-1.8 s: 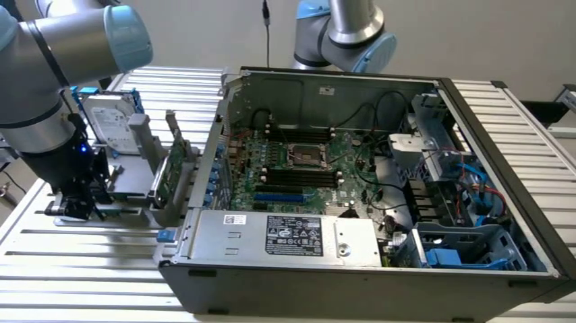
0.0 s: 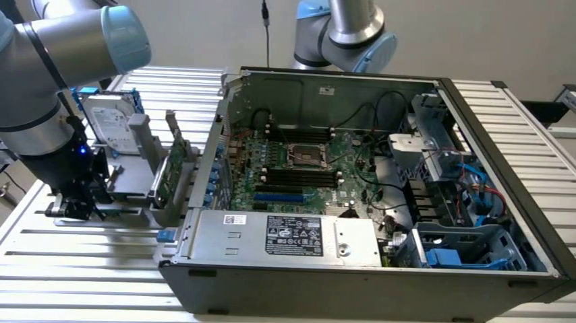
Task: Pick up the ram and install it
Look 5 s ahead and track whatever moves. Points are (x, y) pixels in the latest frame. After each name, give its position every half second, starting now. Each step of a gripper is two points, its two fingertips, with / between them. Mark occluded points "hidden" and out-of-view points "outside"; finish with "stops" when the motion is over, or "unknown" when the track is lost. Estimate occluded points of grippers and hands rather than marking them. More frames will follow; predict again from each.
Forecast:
green RAM stick: (102, 213) (102, 213) (102, 213) (102, 213) (102, 212) (102, 211) (99, 206) (97, 201) (94, 197) (92, 190) (89, 182)
gripper: (104, 206)/(96, 222) (103, 207)/(97, 221) (103, 209)/(97, 220) (102, 211)/(99, 218) (102, 211)/(99, 217) (101, 213)/(100, 215) (100, 212)/(99, 214) (98, 208)/(97, 210) (94, 201)/(93, 203) (90, 193)/(89, 195) (88, 184)/(87, 186)

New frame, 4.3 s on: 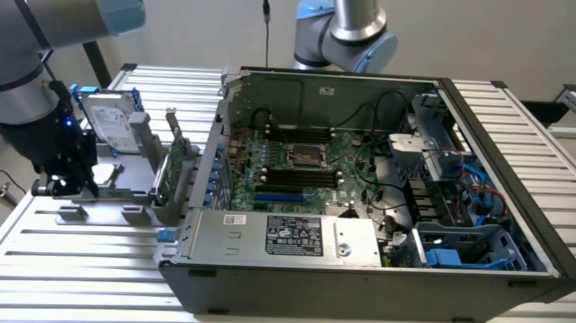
green RAM stick: (93, 194) (90, 185) (92, 177) (98, 168) (106, 158) (118, 151) (132, 146) (146, 141) (161, 136) (179, 135) (197, 135)
gripper: (92, 196)/(90, 198) (88, 187)/(87, 189) (91, 178)/(90, 180) (98, 169)/(97, 171) (107, 159)/(106, 161) (117, 148)/(116, 150) (128, 137)/(127, 139) (145, 134)/(144, 136) (162, 134)/(162, 136) (180, 133)/(179, 135) (198, 133)/(197, 135)

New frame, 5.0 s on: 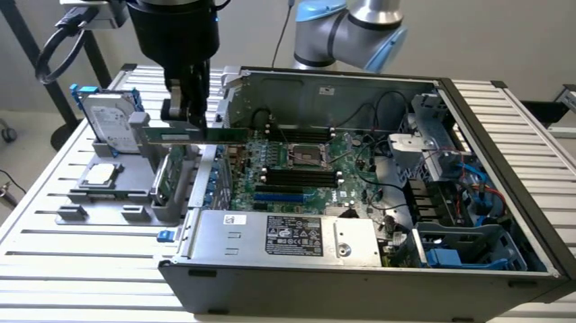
green RAM stick: (197, 135) (215, 136) (233, 137) (250, 139) (267, 140) (283, 142) (295, 142) (300, 140) (304, 137) (305, 134) (306, 133)
gripper: (198, 133)/(197, 135) (215, 134)/(215, 136) (232, 135)/(232, 137) (250, 136)/(250, 138) (267, 138)/(267, 140) (284, 141)/(284, 143) (297, 142)/(297, 143) (302, 141)/(302, 143) (305, 138)/(305, 139) (307, 134)/(307, 136) (308, 133)/(308, 135)

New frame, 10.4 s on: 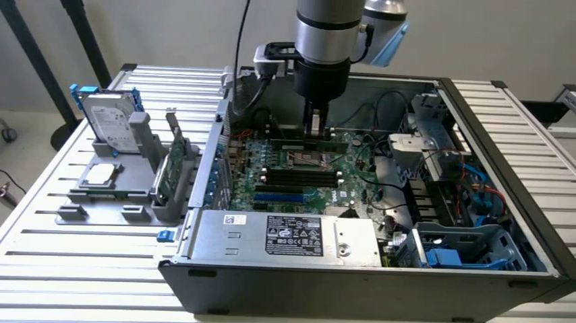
green RAM stick: (310, 146) (308, 151) (307, 155) (306, 159) (305, 161) (304, 164) (305, 165) (305, 167) stops
gripper: (310, 148)/(310, 150) (309, 153)/(309, 154) (308, 157)/(308, 158) (308, 160)/(308, 162) (306, 163)/(306, 165) (305, 166)/(305, 167) (306, 167)/(306, 169) (306, 169)/(306, 170) stops

